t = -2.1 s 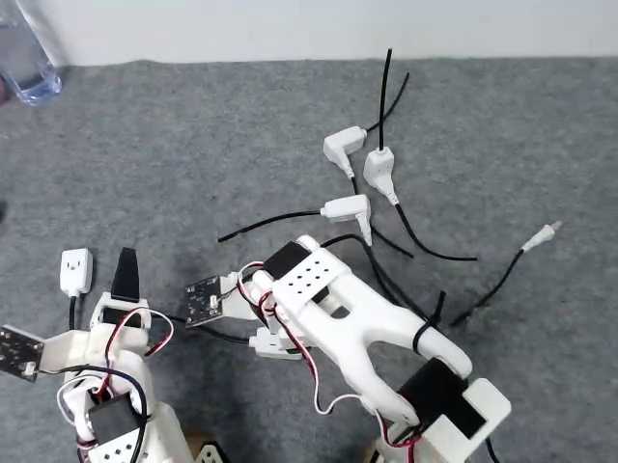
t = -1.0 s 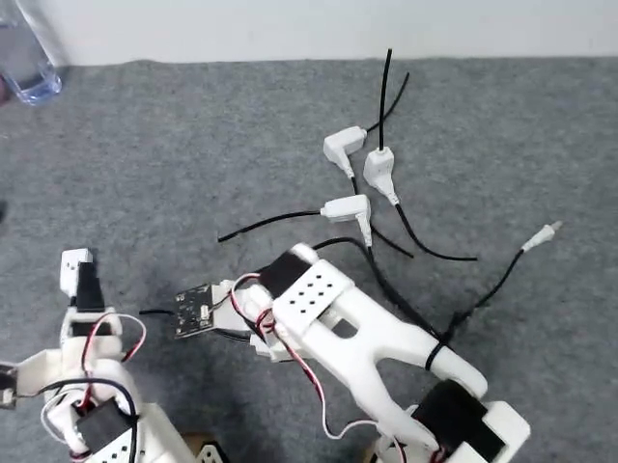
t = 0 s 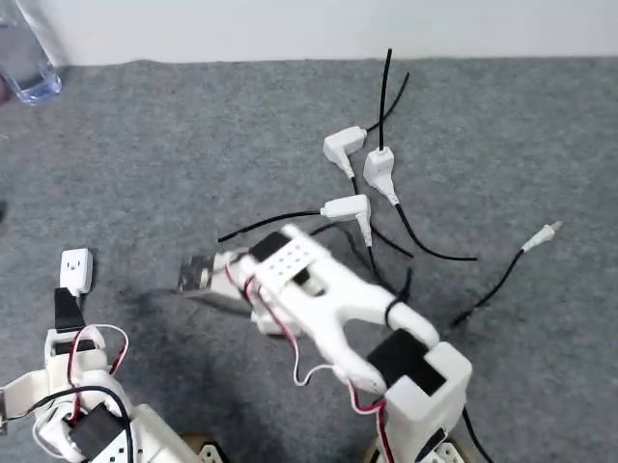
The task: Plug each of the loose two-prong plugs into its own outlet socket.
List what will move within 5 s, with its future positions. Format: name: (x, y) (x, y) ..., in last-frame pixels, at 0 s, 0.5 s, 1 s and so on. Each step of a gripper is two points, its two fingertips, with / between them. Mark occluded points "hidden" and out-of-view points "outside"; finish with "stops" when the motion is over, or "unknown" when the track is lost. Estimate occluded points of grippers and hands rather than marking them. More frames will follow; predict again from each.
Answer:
white outlet socket with black cord: (273, 316) (251, 214) (227, 178) (232, 181) (255, 175) (274, 170) stops
left gripper: (71, 307)/(61, 288) (71, 307)/(61, 288) (73, 308)/(65, 291) (75, 308)/(69, 289) (76, 308)/(69, 289) (70, 303)/(64, 284) (37, 288)/(35, 255) (2, 296)/(19, 232) (14, 304)/(52, 248) (27, 312)/(85, 264) (38, 308)/(99, 273)
right gripper: (269, 328)/(278, 303) (245, 227)/(259, 203) (221, 190)/(238, 170) (226, 194)/(244, 174) (236, 195)/(266, 166) (248, 189)/(291, 152) (271, 149)/(329, 113) (299, 131)/(380, 97) (339, 197)/(419, 159) (380, 263)/(458, 220) (384, 289)/(456, 250)

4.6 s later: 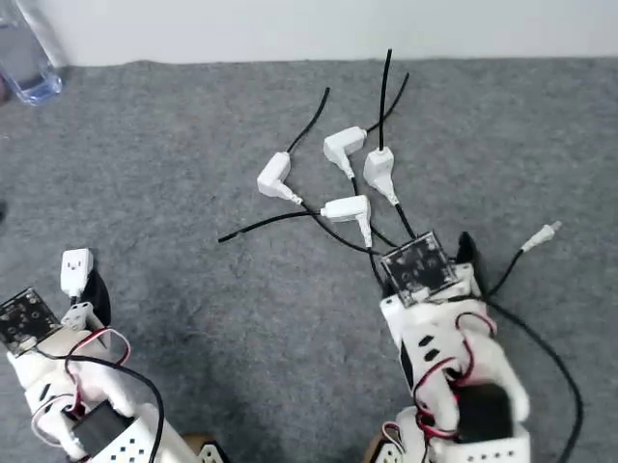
white outlet socket with black cord: (76, 273) (76, 273) (76, 273) (76, 273) (76, 273) (76, 273) (76, 273) hidden hidden hidden (198, 258)
left gripper: (29, 313)/(92, 267) (40, 307)/(101, 274) (44, 288)/(105, 276) (22, 226)/(85, 259) (8, 183)/(73, 248) (31, 221)/(90, 262) (53, 258)/(107, 276) (56, 259)/(98, 273) (59, 260)/(89, 270) (128, 269)/(151, 289) (195, 255)/(212, 281)
right gripper: (388, 276)/(465, 232) (383, 292)/(453, 254) (379, 306)/(443, 272) (379, 306)/(443, 272) (379, 306)/(443, 272) (379, 306)/(443, 272) (379, 306)/(443, 272) (379, 306)/(443, 272) (379, 306)/(443, 272) (379, 306)/(443, 272) (404, 292)/(477, 267)

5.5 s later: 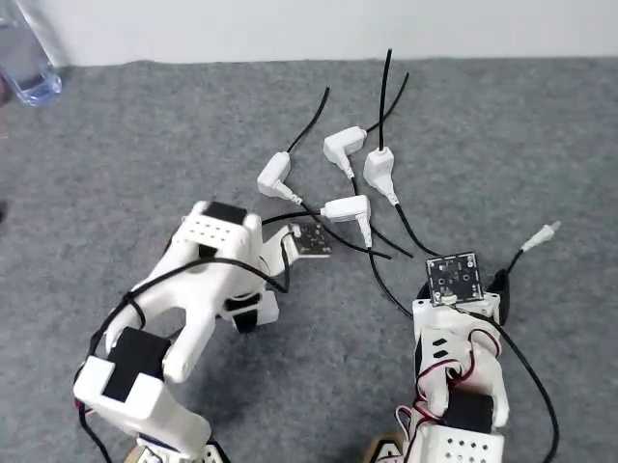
white outlet socket with black cord: (241, 303) (255, 307) (267, 311) hidden hidden hidden (265, 314) (263, 302) (264, 301) (263, 303) hidden
left gripper: (235, 298)/(247, 327) (250, 299)/(263, 326) (261, 304)/(274, 330) (262, 318)/(273, 343) (268, 318)/(278, 342) (266, 314)/(276, 339) (262, 307)/(273, 332) (253, 291)/(265, 315) (251, 290)/(263, 314) (251, 295)/(262, 319) (257, 301)/(266, 327)

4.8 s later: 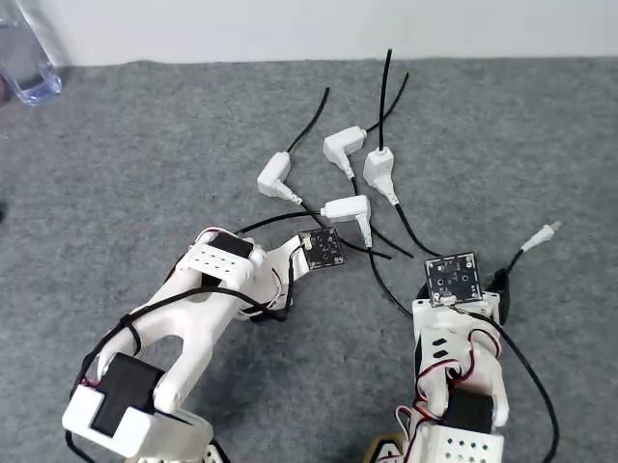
left gripper: (252, 296)/(263, 320) (265, 309)/(271, 337) (273, 317)/(277, 351) (259, 281)/(273, 325) (200, 226)/(246, 252) (143, 241)/(213, 239) (137, 289)/(201, 287) (137, 287)/(201, 284) stops
right gripper: (426, 284)/(503, 269) (426, 284)/(503, 269) (426, 284)/(503, 269) (426, 284)/(503, 269) (426, 284)/(503, 269) (437, 278)/(516, 268) (466, 262)/(549, 266) (494, 220)/(565, 234) (515, 230)/(568, 251) (520, 230)/(564, 250) (528, 229)/(556, 247)

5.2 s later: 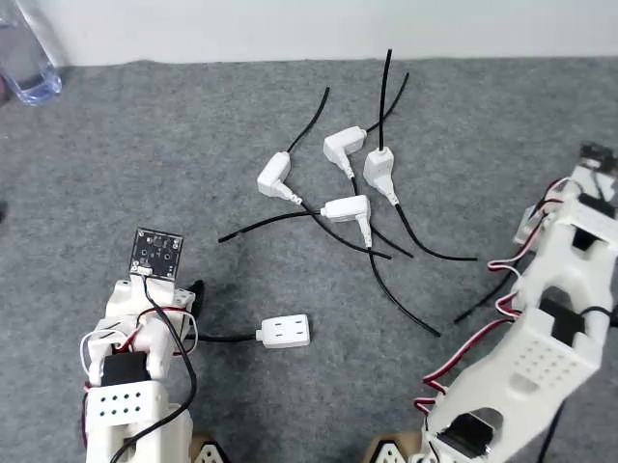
white two-prong plug with black cord: (541, 236) (540, 236) (540, 236) (540, 235) hidden hidden (512, 222) hidden hidden hidden hidden
right gripper: (531, 229)/(552, 245) (531, 229)/(550, 244) (530, 229)/(548, 243) (530, 227)/(546, 241) (527, 221)/(543, 234) (524, 215)/(540, 227) (510, 217)/(525, 217) (469, 258)/(480, 247) (417, 314)/(421, 299) (380, 341)/(378, 326) (376, 340)/(374, 325)

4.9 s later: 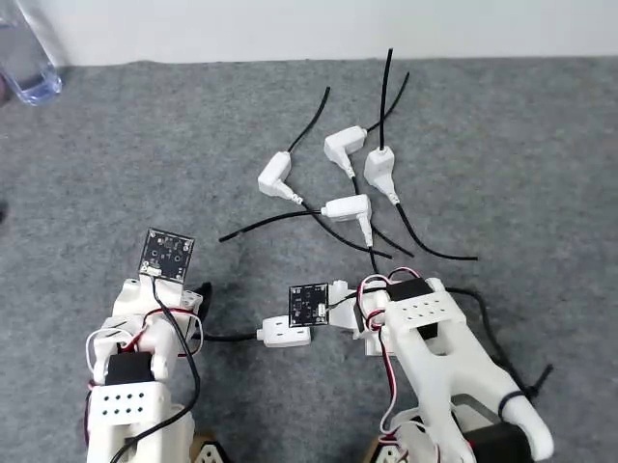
left gripper: (145, 286)/(209, 283) (145, 286)/(209, 283) (145, 286)/(209, 283) (145, 286)/(209, 283) (145, 286)/(209, 283) (145, 286)/(209, 283) (145, 286)/(209, 283) (145, 286)/(209, 283) (145, 286)/(209, 283) (145, 286)/(209, 283) (154, 270)/(221, 266)
right gripper: (377, 340)/(375, 324) (371, 342)/(369, 326) (366, 344)/(364, 328) (363, 345)/(361, 330) (370, 344)/(368, 328) (370, 342)/(367, 327) (367, 341)/(364, 325) (364, 339)/(362, 323) (361, 334)/(359, 318) (358, 333)/(357, 318) (355, 322)/(356, 307)

